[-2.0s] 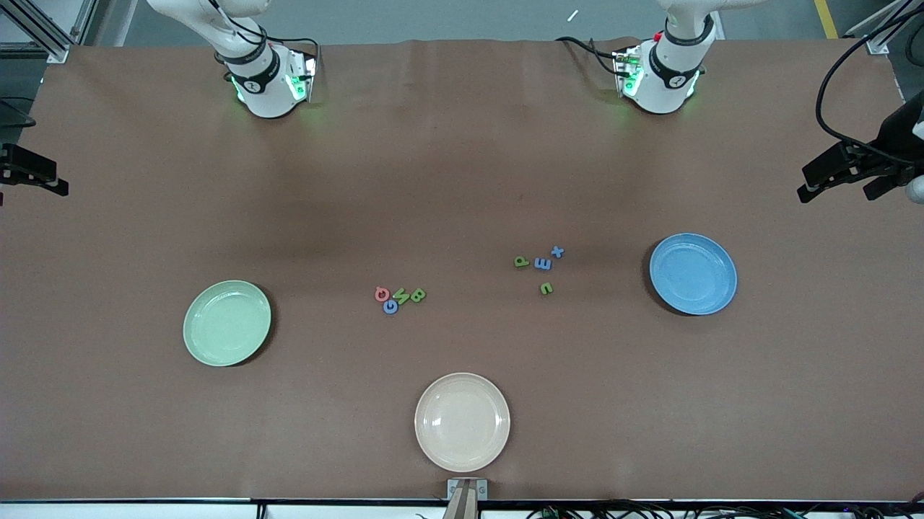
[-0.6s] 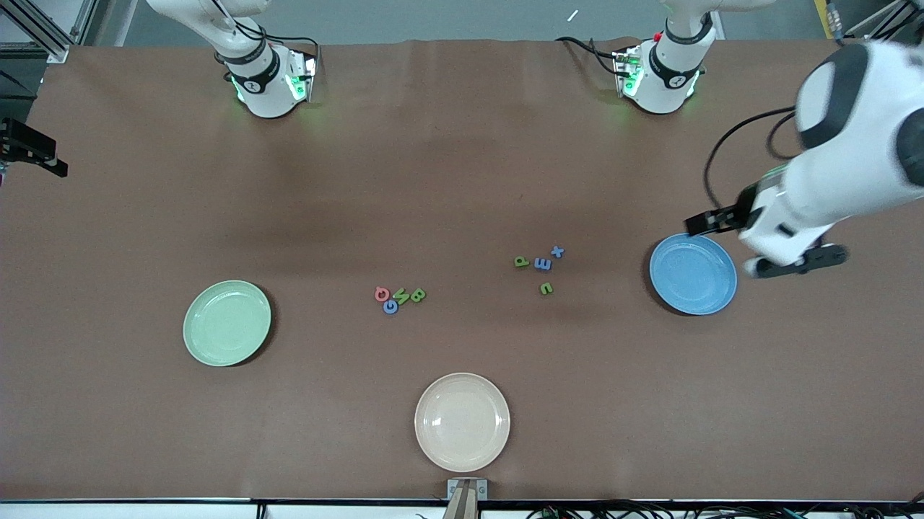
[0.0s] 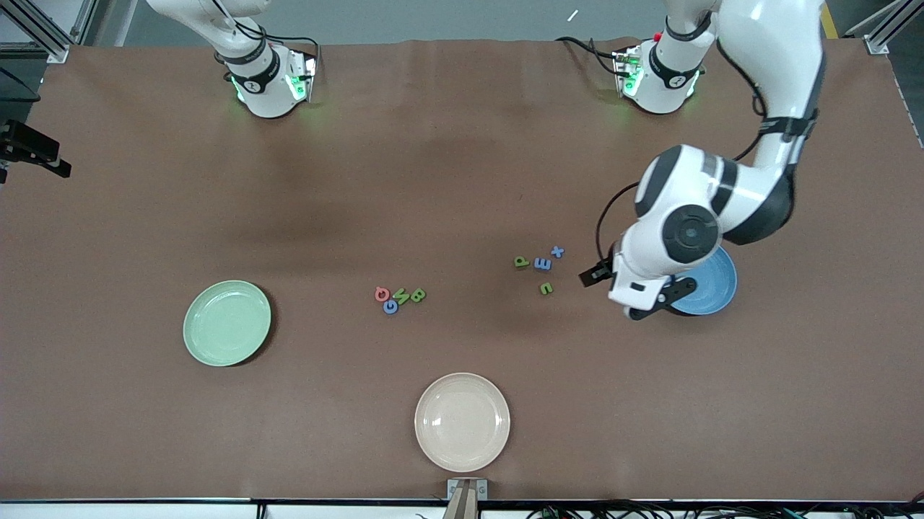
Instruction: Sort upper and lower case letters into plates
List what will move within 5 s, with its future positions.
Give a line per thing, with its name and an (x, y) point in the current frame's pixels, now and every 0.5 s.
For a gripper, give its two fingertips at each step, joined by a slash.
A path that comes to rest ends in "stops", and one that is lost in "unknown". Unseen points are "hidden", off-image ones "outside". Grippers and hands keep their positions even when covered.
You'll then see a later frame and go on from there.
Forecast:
robot's left gripper: (591, 276)/(629, 256) (549, 289)/(583, 270) (537, 297)/(570, 280) (535, 297)/(560, 284) (534, 294)/(555, 284) (536, 292)/(550, 285) (539, 291)/(548, 287) (575, 290)/(585, 286) (653, 271)/(664, 270) (689, 258)/(700, 258) (683, 255)/(694, 256)
robot's right gripper: (9, 179)/(68, 173) (29, 179)/(87, 174) (64, 179)/(123, 176) (53, 178)/(112, 172) (54, 175)/(112, 168) (52, 178)/(110, 172) (92, 247)/(141, 245) (130, 252)/(170, 265) (257, 269)/(287, 299) (301, 296)/(327, 325) (327, 298)/(353, 326)

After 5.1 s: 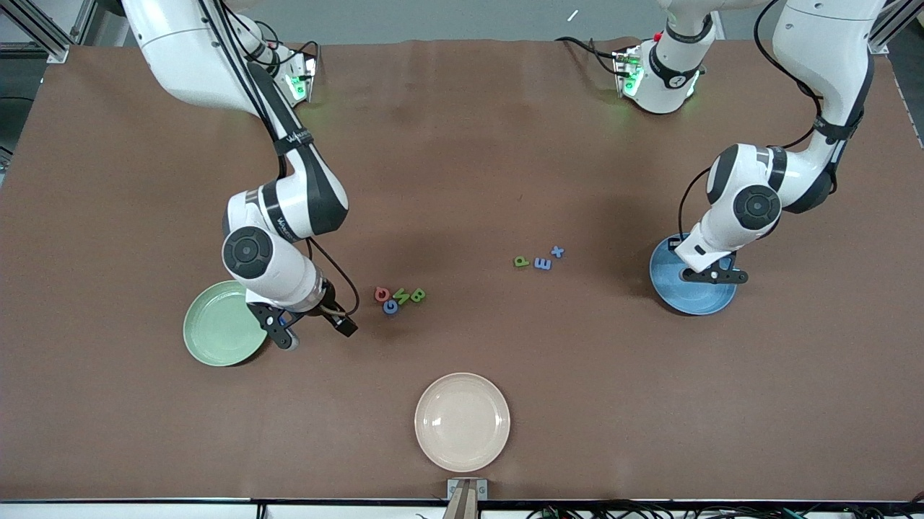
robot's left gripper: (682, 256)/(693, 256) (680, 256)/(691, 256) (662, 258)/(697, 261) (602, 250)/(640, 260) (546, 243)/(581, 259) (540, 244)/(572, 260) (546, 242)/(571, 255) (549, 246)/(567, 255) (553, 250)/(563, 255) (556, 253)/(565, 258) (610, 259)/(619, 265)
robot's right gripper: (326, 297)/(351, 326) (356, 281)/(375, 314) (402, 271)/(421, 301) (402, 275)/(424, 302) (409, 283)/(430, 308) (413, 286)/(430, 307) (415, 291)/(425, 303) (412, 292)/(418, 301) (378, 295)/(385, 304) (324, 293)/(333, 300) (288, 280)/(298, 285)

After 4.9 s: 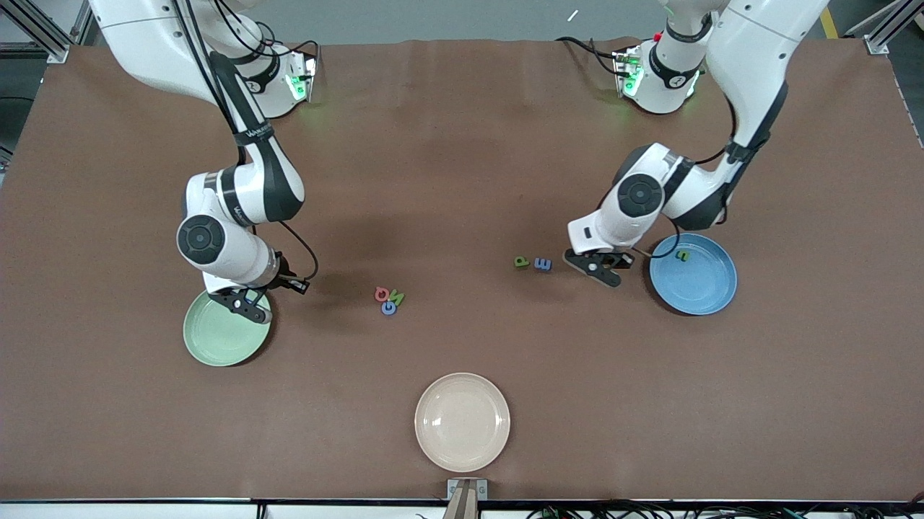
robot's left gripper: (591, 258)/(600, 263) (664, 262)/(674, 268) (690, 259)/(700, 264) (704, 257)/(715, 262) (699, 258)/(710, 263) (698, 259)/(709, 263) (703, 258)/(714, 263) (690, 259)/(720, 272) (643, 262)/(681, 274) (568, 256)/(606, 265) (538, 257)/(574, 267)
robot's right gripper: (291, 281)/(301, 286) (264, 292)/(275, 295) (240, 305)/(251, 308) (251, 311)/(261, 313) (232, 314)/(257, 319) (229, 296)/(267, 310) (324, 294)/(359, 310) (339, 310)/(376, 316) (360, 308)/(394, 311) (367, 308)/(399, 310) (372, 308)/(401, 310)

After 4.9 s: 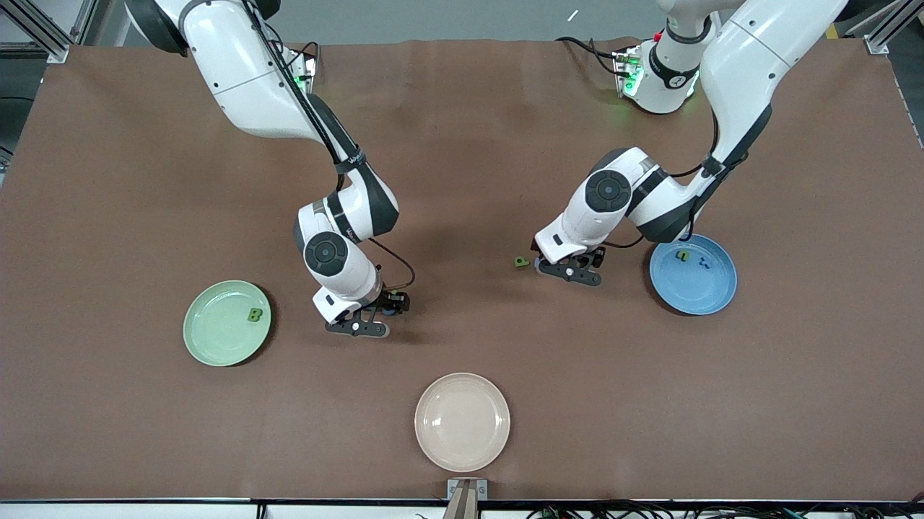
robot's left gripper: (543, 256)/(579, 265) (532, 257)/(566, 265) (535, 259)/(563, 265) (533, 258)/(559, 264) (534, 258)/(558, 264) (534, 259)/(557, 265) (537, 263)/(556, 268) (539, 265)/(555, 268) (557, 270)/(572, 273) (609, 267)/(625, 273) (672, 264)/(688, 270)
robot's right gripper: (371, 308)/(400, 310) (373, 308)/(400, 310) (376, 308)/(401, 310) (380, 310)/(394, 311) (376, 309)/(389, 310) (310, 306)/(325, 306) (247, 304)/(262, 303) (226, 305)/(241, 304) (226, 301)/(241, 300) (207, 298)/(244, 295) (259, 287)/(297, 293)

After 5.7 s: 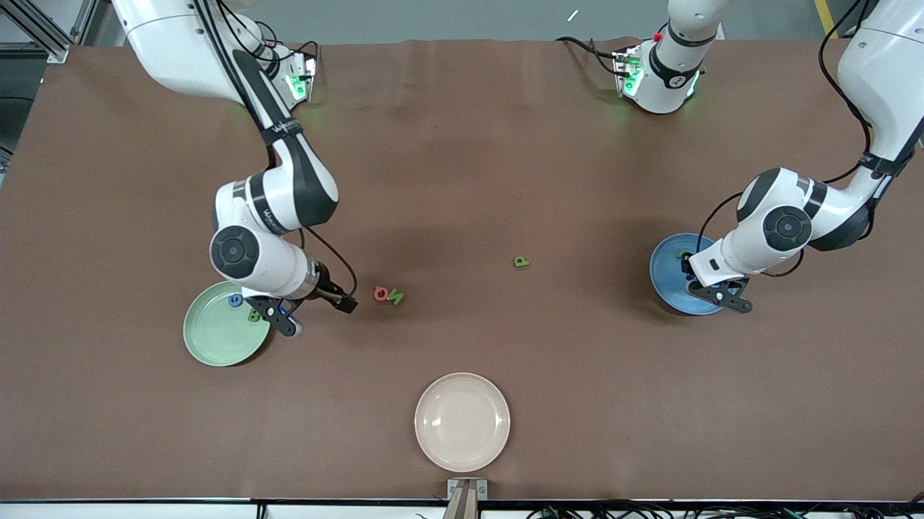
robot's left gripper: (691, 277)/(707, 283) (691, 279)/(707, 285) (691, 279)/(707, 285) (687, 279)/(719, 291) (660, 274)/(699, 287) (580, 265)/(620, 270) (523, 260)/(561, 256) (510, 266)/(546, 261) (512, 270)/(539, 265) stops
robot's right gripper: (320, 278)/(350, 302) (338, 281)/(352, 318) (348, 276)/(360, 313) (369, 267)/(369, 305) (377, 278)/(372, 314) (381, 276)/(376, 311) (384, 282)/(380, 309) (384, 291)/(382, 305) (377, 290)/(376, 304) (342, 282)/(345, 296) (283, 284)/(289, 298)

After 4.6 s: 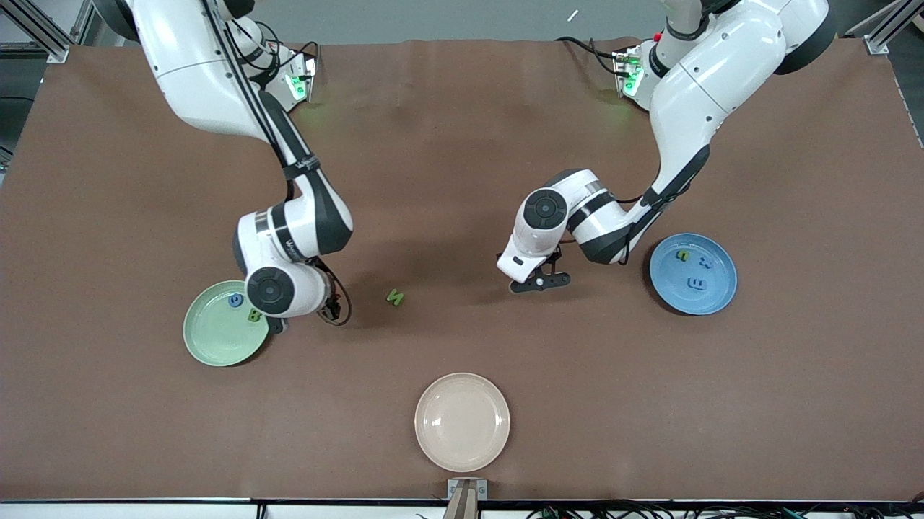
robot's left gripper: (513, 269)/(536, 265) (511, 268)/(534, 264) (511, 267)/(532, 263) (513, 266)/(526, 264) (524, 275)/(537, 273) (589, 281)/(605, 281) (679, 270)/(694, 273) (679, 276)/(693, 281) (672, 276)/(686, 282) stops
robot's right gripper: (332, 281)/(336, 295) (270, 289)/(276, 302) (235, 296)/(243, 307) (217, 302)/(226, 313) (213, 303)/(221, 314) (215, 303)/(225, 313) (208, 297)/(224, 314) (239, 286)/(259, 310) (306, 281)/(333, 310) (343, 293)/(371, 318) (365, 291)/(394, 314)

